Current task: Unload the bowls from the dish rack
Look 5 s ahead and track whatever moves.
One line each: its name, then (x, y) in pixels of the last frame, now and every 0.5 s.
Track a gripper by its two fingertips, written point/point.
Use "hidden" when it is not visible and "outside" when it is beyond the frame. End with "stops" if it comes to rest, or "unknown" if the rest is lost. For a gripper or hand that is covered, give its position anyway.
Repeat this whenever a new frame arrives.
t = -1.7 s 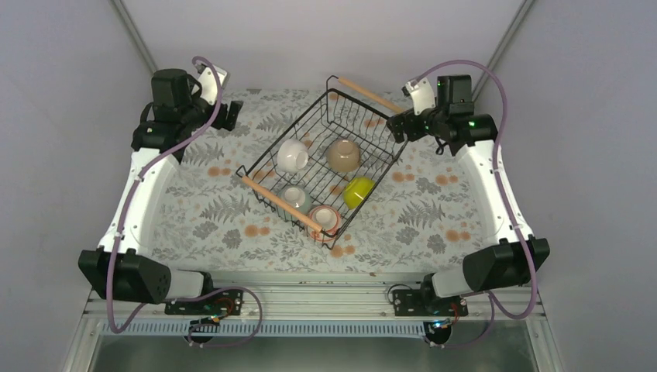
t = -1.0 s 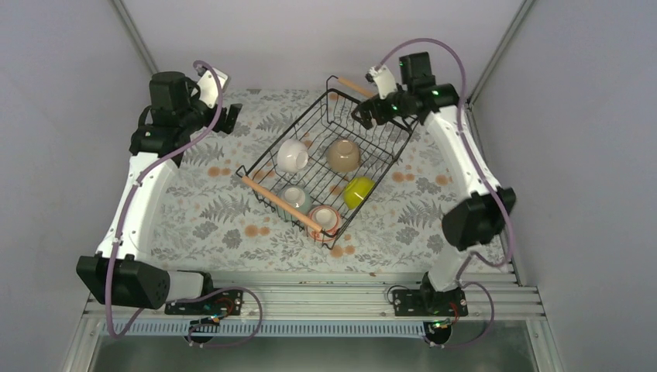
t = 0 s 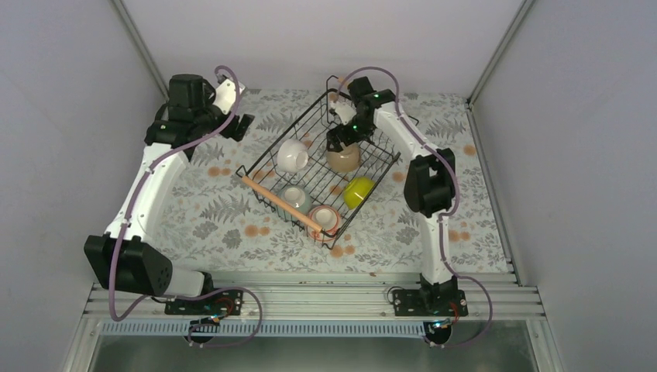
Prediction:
white bowl: (293, 155) (293, 155) (293, 155) (293, 155) (294, 154) (294, 153) (297, 152) (304, 149) (310, 153) (312, 164) (311, 164)
robot's left gripper: (223, 96)/(253, 118) (229, 106)/(257, 127) (233, 109)/(260, 130) (233, 109)/(260, 129) (236, 109)/(262, 130) (236, 110)/(263, 131) (237, 111)/(263, 131) (238, 113)/(264, 134) stops
robot's right gripper: (327, 150)/(349, 139) (302, 162)/(320, 143) (295, 146)/(315, 127) (288, 148)/(308, 128) (315, 168)/(334, 148) (303, 152)/(324, 131) (289, 145)/(310, 126) (284, 136)/(308, 120) (302, 147)/(327, 131) (305, 142)/(329, 123) (311, 167)/(324, 149)

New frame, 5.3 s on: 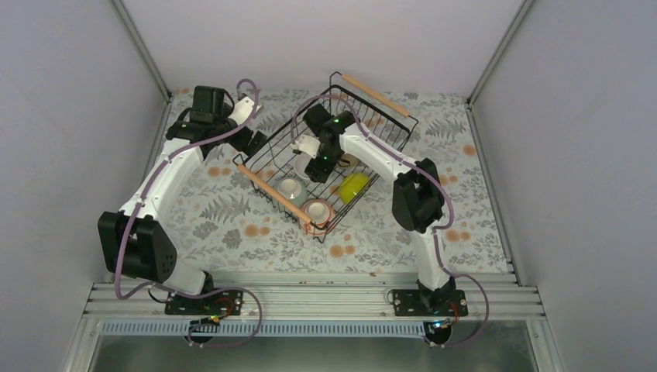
white bowl: (311, 164) (310, 162) (311, 159) (311, 157) hidden hidden hidden hidden hidden hidden (429, 223)
robot's right gripper: (313, 181)/(324, 162) (317, 183)/(323, 169) (315, 181)/(317, 175) (315, 168)/(315, 168) (345, 110)/(346, 109) (419, 132)/(420, 131) (420, 202)/(420, 201) (423, 230)/(424, 229) (421, 236)/(421, 236) (419, 235)/(420, 233) (418, 231)/(429, 218)

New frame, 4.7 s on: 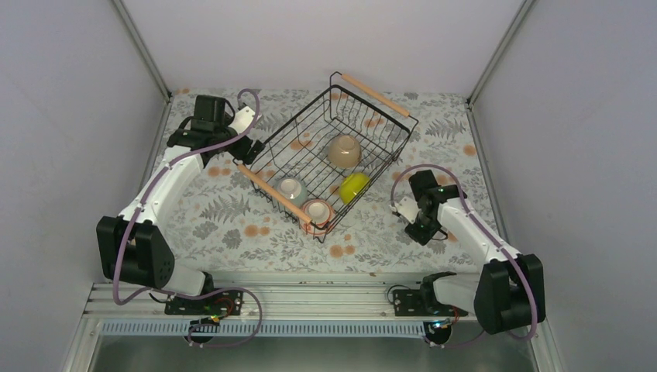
pale green bowl: (289, 192) (289, 192) (289, 192) (289, 192) (289, 192) (289, 192) (289, 192) (290, 192) (292, 188) (299, 173) (312, 153)
robot's left gripper: (239, 125)/(264, 147) (239, 125)/(264, 147) (239, 124)/(263, 145) (240, 124)/(264, 145) (238, 117)/(262, 139) (237, 117)/(262, 138) (238, 117)/(262, 138) (238, 117)/(263, 139) (239, 116)/(263, 137) (240, 92)/(265, 115) (263, 79)/(283, 101)
robot's right gripper: (417, 238)/(423, 231) (422, 185)/(436, 171) (375, 146)/(386, 131) (323, 175)/(328, 160) (295, 193)/(298, 179) (288, 194)/(291, 179) (284, 196)/(287, 177) (284, 191)/(286, 179) (287, 188)/(290, 176) (295, 179)/(299, 166) (309, 151)/(315, 138)

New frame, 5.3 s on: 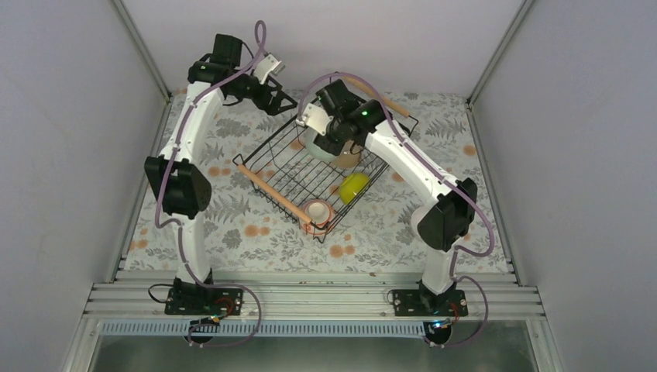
pale green bowl: (321, 144) (330, 136) (333, 129) (333, 125) (330, 123) (325, 123) (319, 121) (315, 120) (319, 119) (331, 120) (352, 127)
robot's left gripper: (281, 88)/(296, 105) (299, 102)/(305, 112) (316, 123)/(320, 128) (325, 125)/(327, 130) (325, 122)/(326, 128) (320, 119)/(322, 123) (318, 119)/(320, 121) (319, 119)/(320, 120) (324, 123)/(324, 123) (333, 126)/(334, 127) (356, 136)/(357, 138)
robot's right gripper: (321, 144)/(328, 130) (329, 137)/(337, 123) (331, 125)/(340, 112) (332, 122)/(341, 109) (331, 124)/(339, 111) (329, 124)/(337, 111) (325, 129)/(334, 117) (323, 128)/(331, 117) (324, 131)/(333, 120) (341, 124)/(355, 106) (393, 135)/(415, 116)

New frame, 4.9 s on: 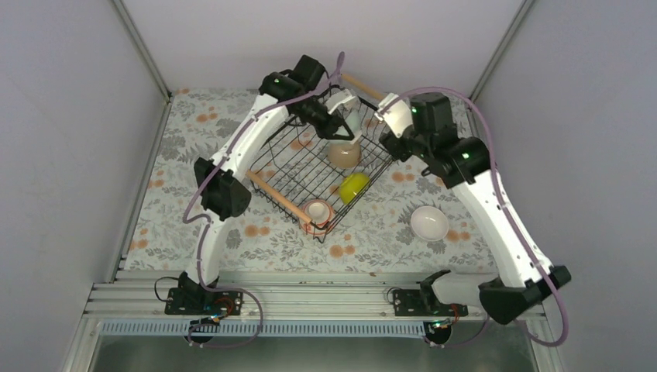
pale green bowl: (347, 124) (389, 146) (409, 161) hidden hidden hidden hidden (429, 217) (427, 218) stops
robot's left gripper: (352, 136)/(353, 137) (390, 156)/(391, 160) (412, 164)/(413, 168) (433, 206)/(434, 209) (432, 211)/(432, 215) (437, 224)/(438, 228) (436, 231)/(437, 235) (431, 232)/(431, 235) (429, 234)/(428, 242) (427, 219)/(424, 242) (429, 215)/(423, 240)
robot's right gripper: (385, 134)/(406, 115) (432, 151)/(464, 136) (485, 154)/(526, 150) (511, 160)/(555, 163) (517, 157)/(564, 162) (514, 153)/(562, 158) (518, 140)/(568, 145) (515, 140)/(565, 144) (512, 139)/(562, 143) (509, 142)/(557, 145) (507, 141)/(555, 144)

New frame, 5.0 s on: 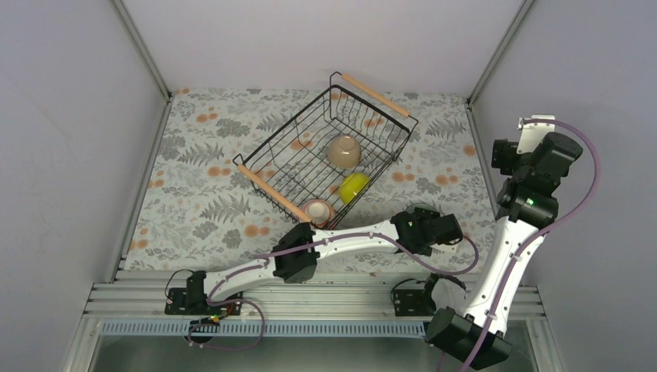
robot's left gripper: (429, 215)/(423, 240) (435, 201)/(429, 228) (430, 190)/(425, 217) (381, 121)/(387, 150) (284, 52)/(310, 76) (247, 52)/(280, 70) (244, 57)/(276, 74) (248, 60)/(279, 78) (252, 70)/(282, 87) (256, 78)/(284, 94) (262, 94)/(288, 109)
robot's right gripper: (507, 141)/(555, 144) (505, 141)/(553, 144) (506, 138)/(553, 140) (496, 121)/(542, 120) (423, 114)/(455, 100) (347, 131)/(370, 111) (335, 146)/(354, 129) (334, 156)/(353, 139) (335, 156)/(354, 139) (344, 151)/(365, 137) (343, 162)/(362, 148)

